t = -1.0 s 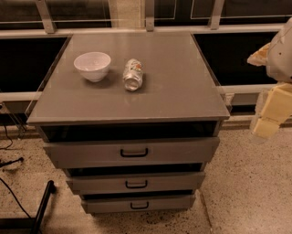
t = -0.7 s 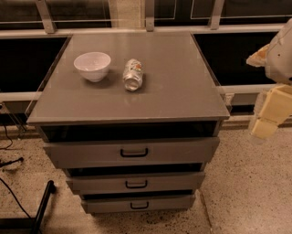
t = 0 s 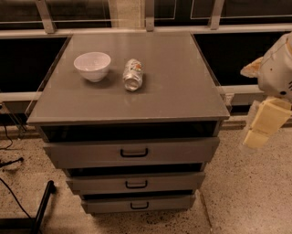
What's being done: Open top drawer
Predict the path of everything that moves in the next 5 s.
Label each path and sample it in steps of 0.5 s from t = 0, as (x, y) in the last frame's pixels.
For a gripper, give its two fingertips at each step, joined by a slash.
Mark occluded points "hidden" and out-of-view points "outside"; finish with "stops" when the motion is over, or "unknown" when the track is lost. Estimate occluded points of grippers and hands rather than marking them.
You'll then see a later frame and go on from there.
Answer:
robot gripper with yellow fingers: (241, 72)/(246, 150) (235, 87)/(240, 166) (227, 98)/(235, 179) (217, 109)/(221, 188) (208, 119)/(209, 194) (209, 123)/(208, 197) (207, 129)/(206, 201) (203, 133)/(201, 202) (199, 135)/(196, 201) (193, 134)/(191, 197) (188, 133)/(189, 193)

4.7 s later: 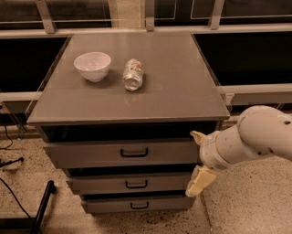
gray drawer with black handle: (132, 146) (132, 146) (132, 146) (132, 146) (132, 146) (132, 147) (132, 150) (132, 154) (132, 156) (132, 158) (132, 162)
robot gripper with yellow fingers: (191, 133)/(189, 196) (186, 132)/(189, 192) (182, 132)/(189, 189) (183, 132)/(191, 190) (184, 133)/(192, 190) (185, 136)/(194, 194) (185, 140)/(196, 199) (186, 144)/(198, 204) (187, 148)/(203, 210) (187, 152)/(206, 215) (188, 157)/(210, 220)

